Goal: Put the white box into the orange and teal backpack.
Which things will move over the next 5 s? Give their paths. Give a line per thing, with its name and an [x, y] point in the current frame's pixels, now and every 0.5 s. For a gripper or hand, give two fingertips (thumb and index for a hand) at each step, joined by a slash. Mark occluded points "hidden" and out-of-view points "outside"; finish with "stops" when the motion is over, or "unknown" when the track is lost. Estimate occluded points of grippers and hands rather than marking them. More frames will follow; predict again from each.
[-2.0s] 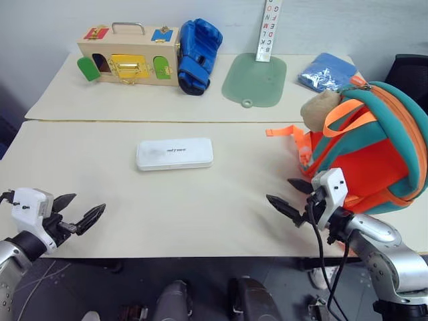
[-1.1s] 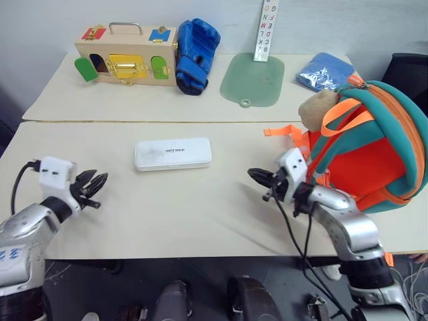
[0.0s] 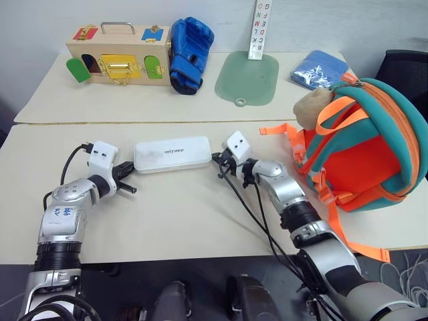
white flat box: [173, 154] [175, 158] [179, 160] [181, 160] [189, 169] [191, 173] [193, 176] [196, 174] [198, 172] [199, 170] [200, 154]
left gripper: [134, 162]/[136, 165] [133, 170]/[135, 173] [131, 181]/[133, 183] [141, 160]/[142, 162] [150, 182]/[152, 185] [145, 187]/[148, 188] [141, 192]/[144, 190] [159, 186]/[162, 182] [178, 179]/[182, 173] [187, 177]/[191, 171] [188, 163]/[191, 158]
right gripper: [213, 154]/[211, 157] [220, 159]/[218, 162] [233, 165]/[231, 167] [220, 155]/[219, 158] [229, 170]/[227, 173] [237, 165]/[235, 168] [245, 160]/[243, 162] [239, 163]/[237, 165] [239, 165]/[237, 167] [241, 167]/[240, 169] [278, 172]/[264, 180]

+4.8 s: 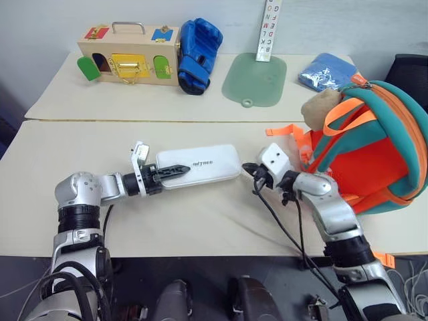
white flat box: [199, 167] [202, 136] [188, 120] [175, 103] [172, 88] [195, 131] [251, 144] hidden hidden hidden hidden
orange and teal backpack: [366, 146] [366, 146] [344, 146] [323, 146] [302, 154] [304, 157] [305, 157] [303, 159] [304, 156] stops
beige plush zipper keychain: [318, 109] [318, 109] [300, 120] [283, 131] [266, 152] [268, 162] [263, 163] [258, 167] [255, 159] [256, 156] [255, 154]
left gripper: [187, 174]/[191, 169] [189, 146]/[193, 142] [177, 132]/[180, 127] [165, 118]/[168, 113] [162, 106]/[165, 100] [180, 141]/[182, 143] [234, 149]/[233, 157] [243, 134]/[245, 159] [245, 125]/[250, 161] [252, 136]/[259, 167] [248, 143]/[252, 158]
right gripper: [243, 164]/[241, 166] [330, 185]/[299, 202] [321, 182]/[297, 196] [312, 178]/[295, 191] [304, 192]/[294, 204] [302, 195]/[293, 205] [292, 197]/[282, 206] [284, 197]/[274, 206] [280, 193]/[270, 202] [276, 190]/[266, 198] [275, 189]/[265, 197]
human hand: outside outside outside outside [406, 265]/[413, 272] [405, 267]/[411, 273] [408, 270]/[413, 276] [405, 268]/[412, 274] [406, 270]/[412, 276] [406, 271]/[413, 277] [418, 268]/[422, 275]

